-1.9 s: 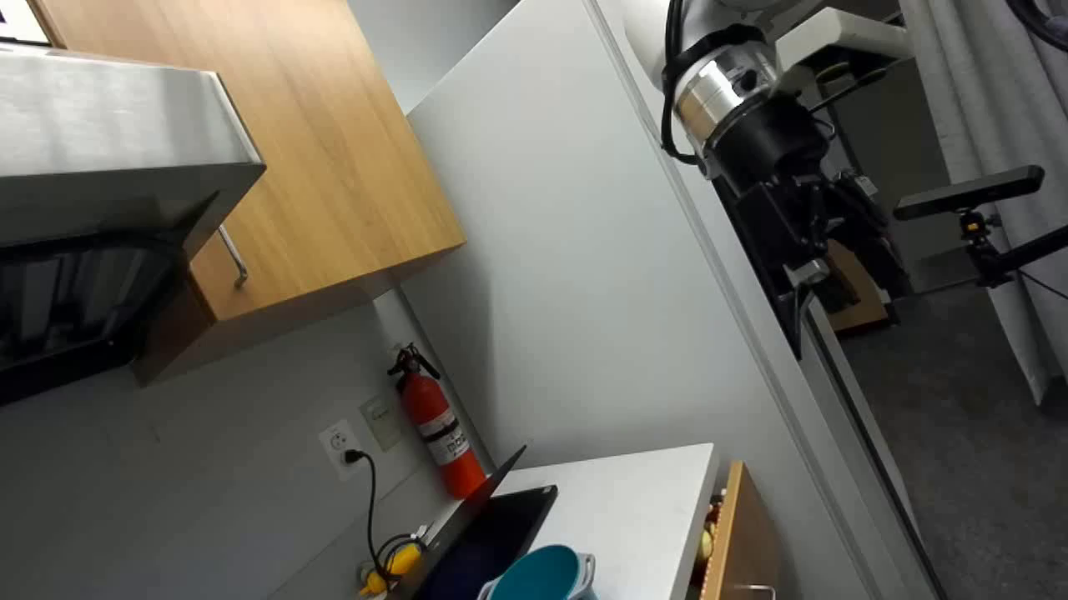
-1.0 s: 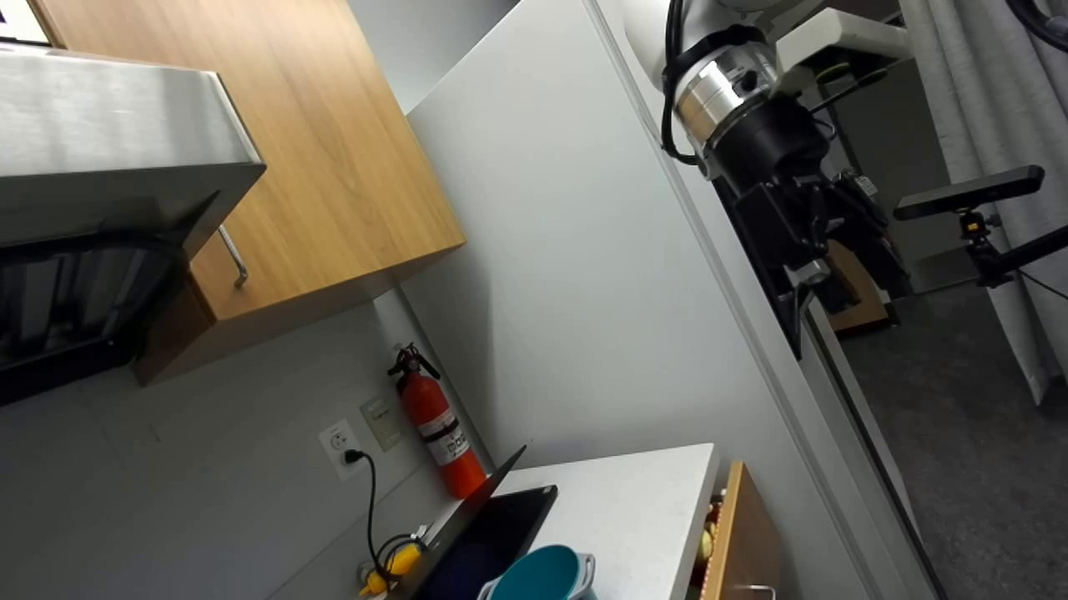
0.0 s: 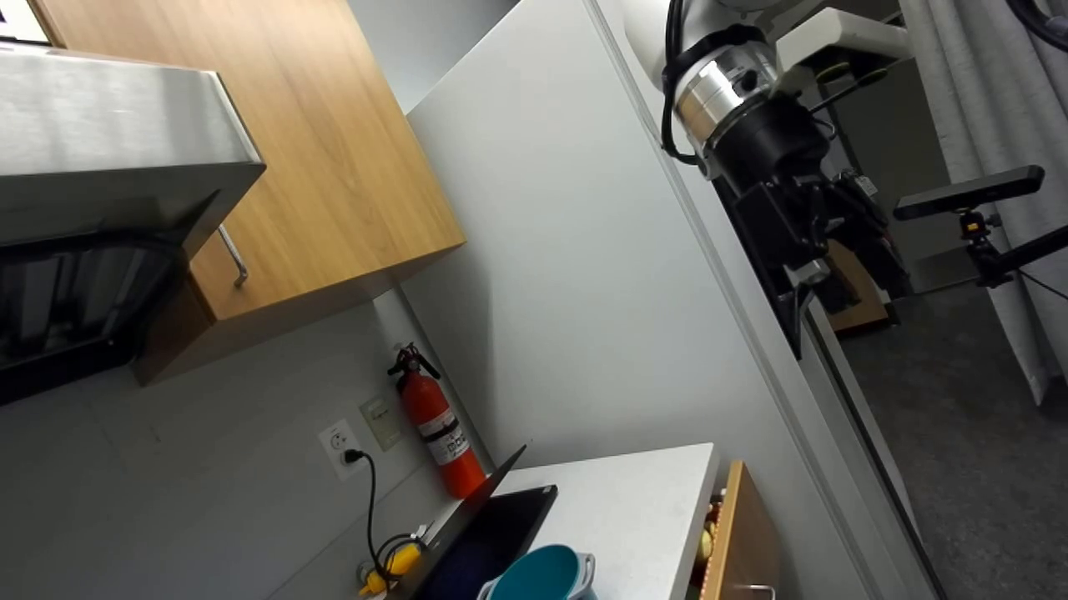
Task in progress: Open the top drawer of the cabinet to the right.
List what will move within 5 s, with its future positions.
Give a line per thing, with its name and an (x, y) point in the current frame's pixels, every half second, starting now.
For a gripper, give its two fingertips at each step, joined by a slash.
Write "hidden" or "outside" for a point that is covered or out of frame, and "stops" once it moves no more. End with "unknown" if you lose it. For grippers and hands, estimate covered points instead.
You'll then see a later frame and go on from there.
gripper: (894, 282)/(849, 307) (891, 289)/(848, 316) (872, 320)/(837, 358) (861, 356)/(836, 403) (847, 390)/(831, 444) (837, 416)/(831, 474) (838, 417)/(832, 476) (831, 418)/(825, 476) (817, 460)/(821, 526) (784, 485)/(789, 550) (753, 509)/(755, 552)

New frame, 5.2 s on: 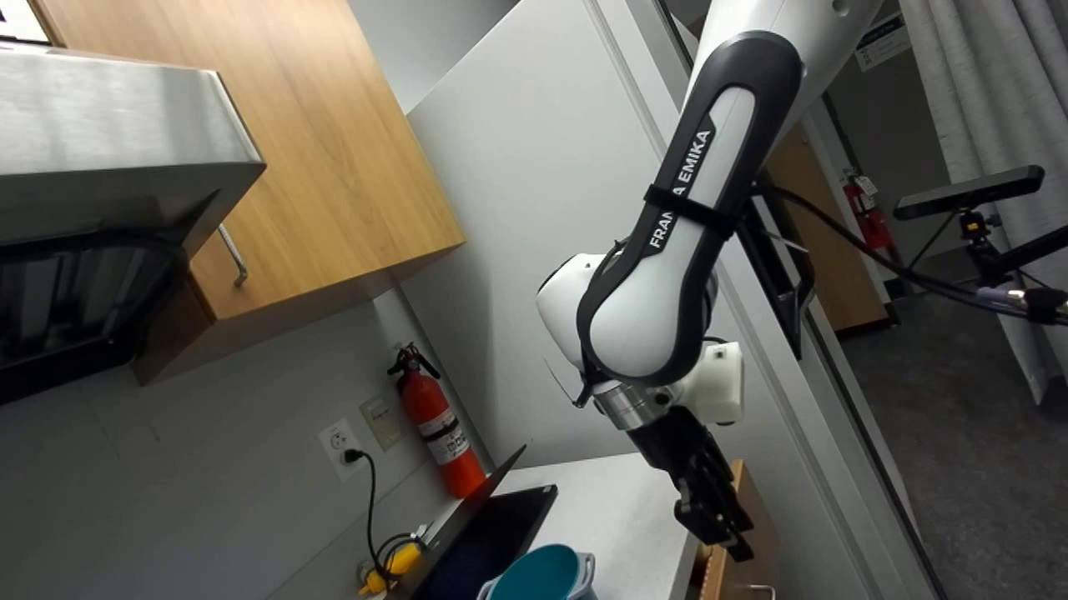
gripper: (745, 525)/(746, 554) (736, 549)/(736, 549) (727, 555)/(727, 556) (718, 554)/(718, 555) (720, 556)/(720, 556) (713, 556)/(713, 556) (701, 553)/(701, 554) (705, 558)/(705, 559) (706, 558)/(706, 559) (715, 539)/(715, 539) (717, 529)/(717, 529)

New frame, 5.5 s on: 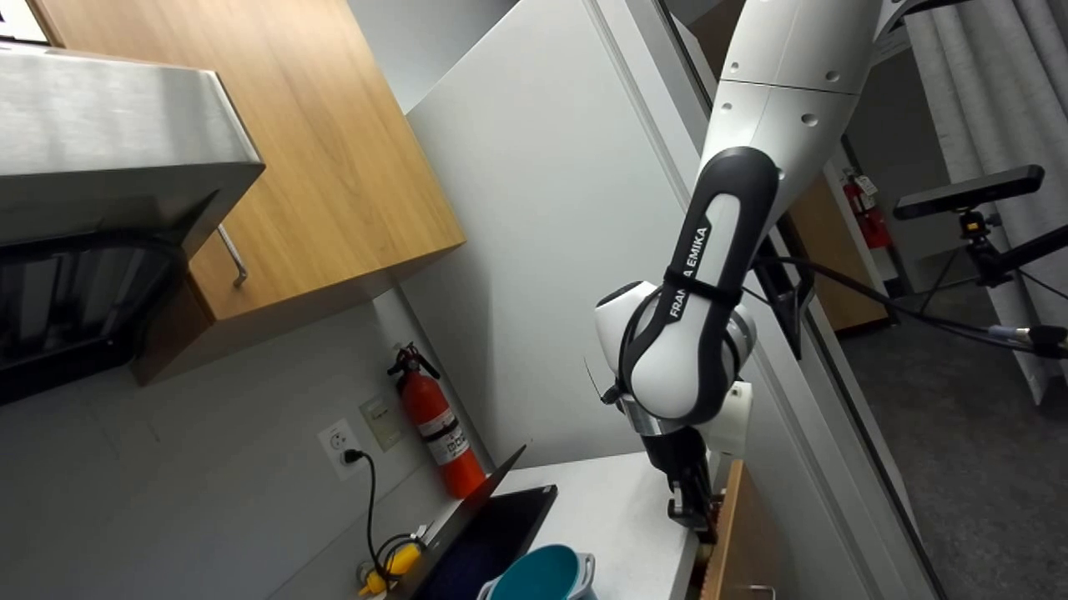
wooden-front drawer: (738, 547) (742, 546) (747, 545) (755, 544) (766, 542) (782, 542) (800, 540) (815, 540) (819, 540) (835, 539) (850, 538)
yellow plush toy: hidden hidden (704, 543) (708, 542) (724, 539) (758, 537) (794, 537) (821, 535) (826, 535) (860, 537) (891, 538)
gripper: (710, 539)/(710, 539) (711, 538)/(711, 539) (726, 533)/(726, 534) (738, 531)/(738, 531) (762, 529)/(762, 530) (804, 523)/(803, 523) (837, 516)/(836, 517) (875, 519)/(875, 519) (877, 519)/(877, 520) (913, 524)/(912, 525) (978, 524)/(977, 525)

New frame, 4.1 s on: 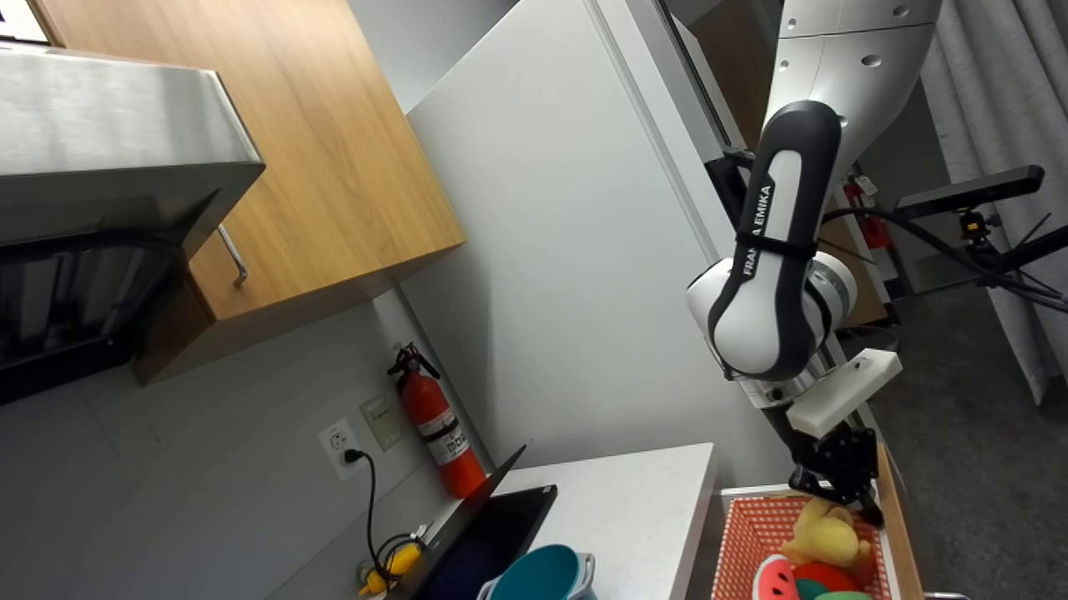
wooden-front drawer: (819, 540) (841, 539) (851, 538) stops
yellow plush toy: (826, 535) (872, 537) (893, 538) (895, 537) (893, 535) (876, 531) stops
gripper: (878, 519)/(878, 520) (935, 526)/(935, 527) (986, 526)/(986, 526) (976, 524)/(975, 525) (920, 507)/(919, 507) (863, 492)/(863, 492) (783, 449)/(782, 449) (759, 441)/(759, 442) (786, 473)/(786, 474) (835, 499)/(842, 519) (857, 484)/(886, 550)

